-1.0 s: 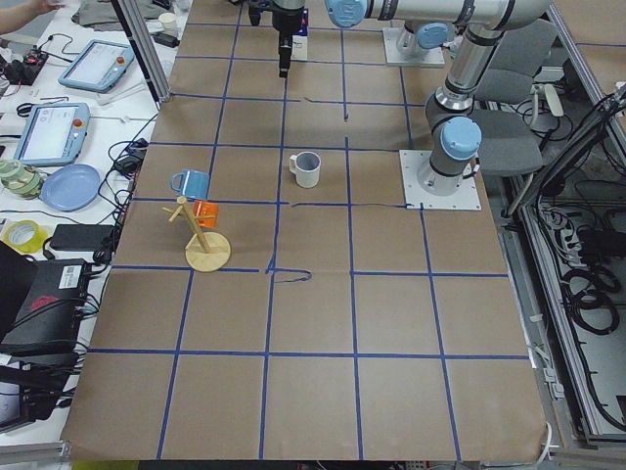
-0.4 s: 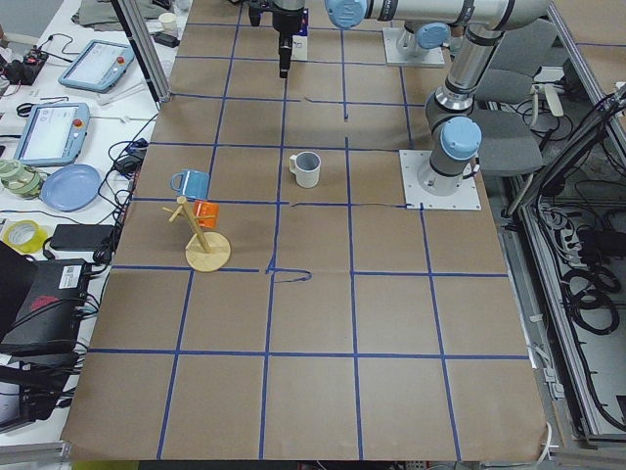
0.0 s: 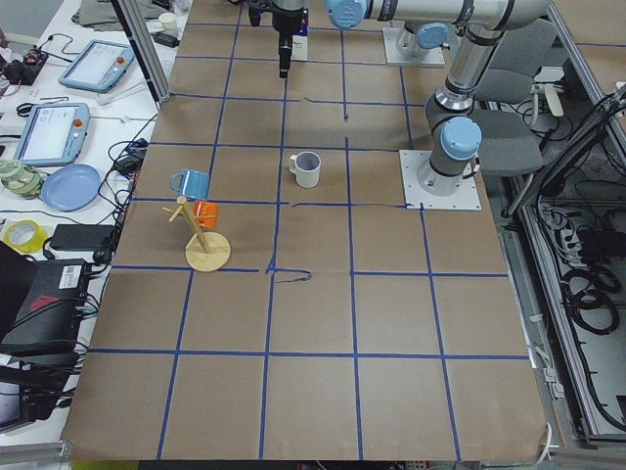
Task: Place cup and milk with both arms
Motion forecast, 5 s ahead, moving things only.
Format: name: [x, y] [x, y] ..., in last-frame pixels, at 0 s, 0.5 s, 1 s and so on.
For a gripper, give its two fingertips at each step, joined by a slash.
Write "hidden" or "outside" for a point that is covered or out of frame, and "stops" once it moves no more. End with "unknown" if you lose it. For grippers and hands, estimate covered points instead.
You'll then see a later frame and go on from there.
white mug: [306, 169] [306, 169] [306, 169] [306, 169] [306, 169] [306, 169] [306, 169] [305, 169] [303, 168] [303, 136] [303, 102]
right gripper: [284, 77]/[284, 71] [284, 78]/[284, 72] [284, 82]/[284, 76] [284, 87]/[285, 81] [286, 98]/[287, 91] [293, 130]/[294, 121] [301, 161]/[301, 152] [304, 180]/[304, 171] [302, 176]/[302, 170] [303, 142]/[303, 137] [305, 105]/[305, 101]

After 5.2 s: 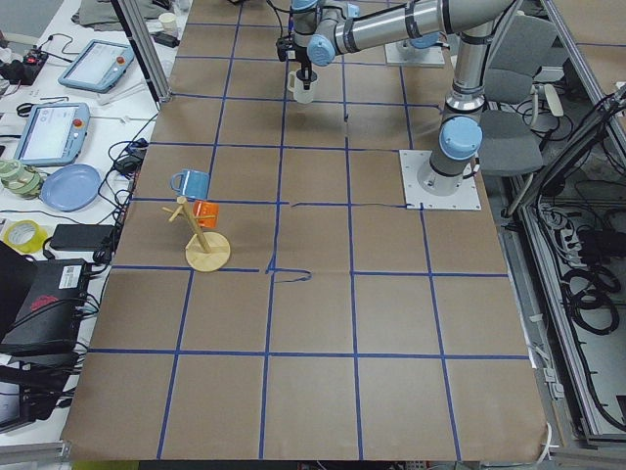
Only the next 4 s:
blue and white milk carton: [298, 32] [296, 28] [292, 27] [294, 36] [300, 48] [306, 60] stops
right gripper: [306, 89]/[306, 85] [309, 90]/[309, 87] [307, 90]/[307, 84] [302, 86]/[302, 79] [298, 81]/[298, 74] [294, 76]/[294, 70] [291, 74]/[291, 68] [288, 74]/[288, 68] [285, 73]/[285, 68]
left gripper: [298, 12]/[298, 8] [296, 7]/[296, 3] [292, 6]/[292, 2] [294, 15]/[294, 11] [299, 27]/[299, 22] [304, 39]/[304, 33] outside outside outside

